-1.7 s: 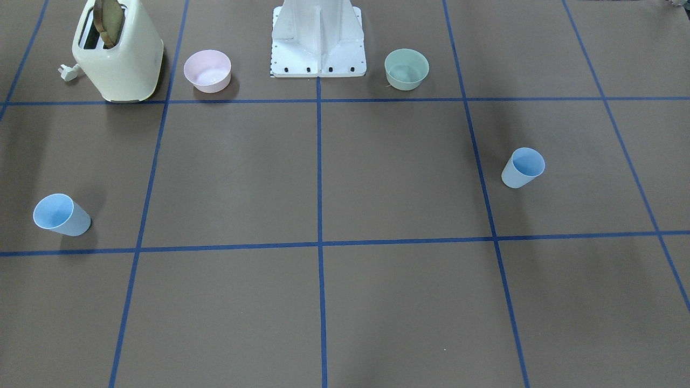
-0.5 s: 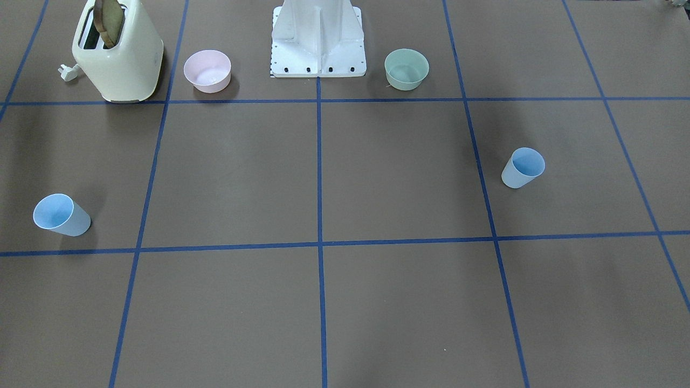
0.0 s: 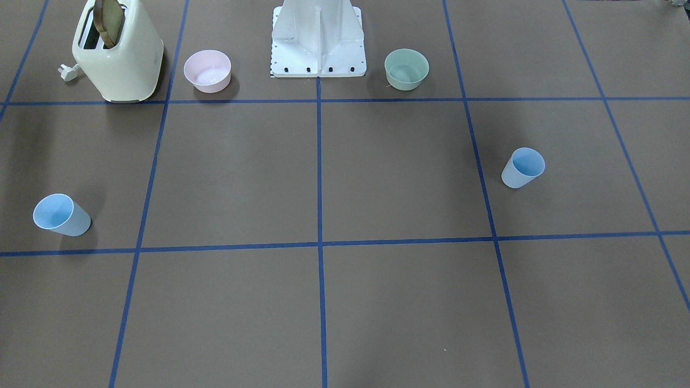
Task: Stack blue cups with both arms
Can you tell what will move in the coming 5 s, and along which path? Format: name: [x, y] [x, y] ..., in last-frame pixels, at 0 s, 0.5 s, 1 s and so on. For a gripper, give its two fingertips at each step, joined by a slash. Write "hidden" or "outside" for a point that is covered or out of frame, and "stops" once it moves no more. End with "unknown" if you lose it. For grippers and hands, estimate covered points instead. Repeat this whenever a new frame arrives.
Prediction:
light blue cup: [523, 168] [523, 168] [523, 168] [523, 168] [523, 168] [509, 169] [481, 171] [392, 177] [345, 172] [327, 167] [321, 163]
robot's left gripper: outside outside/[682, 178] [617, 186]/[579, 175] [566, 175]/[531, 167] [550, 177]/[527, 172] [532, 170]/[531, 169] [503, 175]/[502, 175] [410, 180]/[409, 179] [351, 174]/[350, 174] [339, 164]/[338, 164] [333, 160]/[332, 160]

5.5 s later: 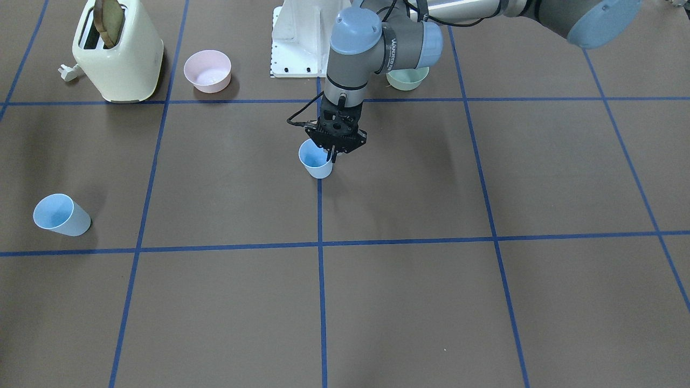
light blue cup: [61, 214] [61, 214] [61, 214] [61, 214] [61, 214] [61, 214] [62, 214] [65, 214] [68, 214] [105, 206] [184, 186]
robot's left gripper: [333, 159]/[329, 158] [338, 154]/[317, 149] [410, 160]/[368, 149] [570, 181]/[520, 170] outside outside outside outside outside outside outside
robot's right gripper: outside outside outside [2, 180]/outside [20, 179]/outside [22, 185]/outside [48, 208]/[3, 222] [52, 215]/[17, 226] [44, 220]/[43, 221] [56, 218]/[55, 218] [122, 194]/[120, 195]

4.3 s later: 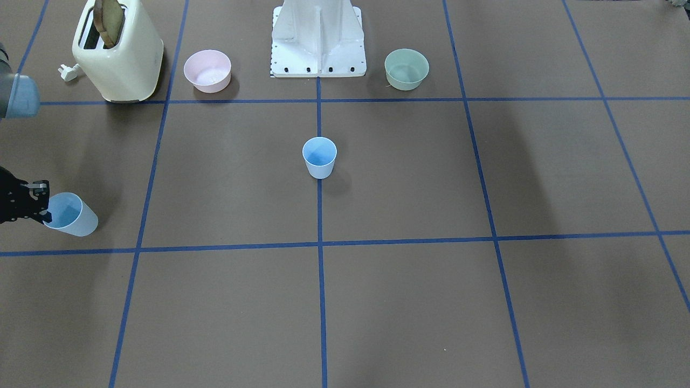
light blue cup: [70, 214] [149, 194] [228, 174] [304, 155] [313, 148] [316, 144] [317, 142] [317, 140] [320, 150] stops
robot's right gripper: [50, 218]/[48, 219] [81, 209]/[79, 210] [199, 180]/[197, 180] [291, 154]/[289, 154] [300, 144]/[299, 144] [302, 139]/[300, 139] [304, 137]/[302, 137] [303, 137]/[302, 137] [310, 140]/[298, 140] [300, 159]/[256, 160] [174, 205]/[120, 210]

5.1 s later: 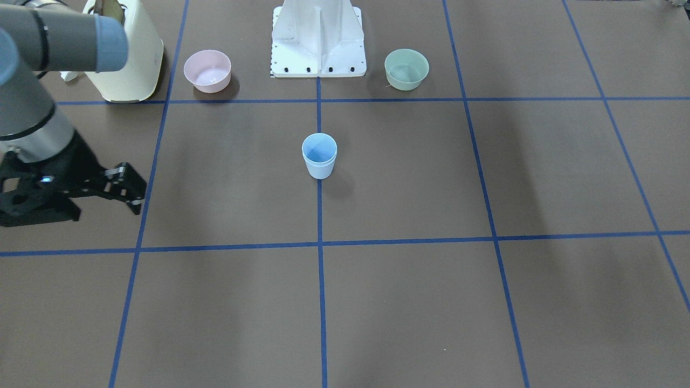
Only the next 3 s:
robot's right gripper: [143, 212]/[88, 217] outside outside outside outside stops

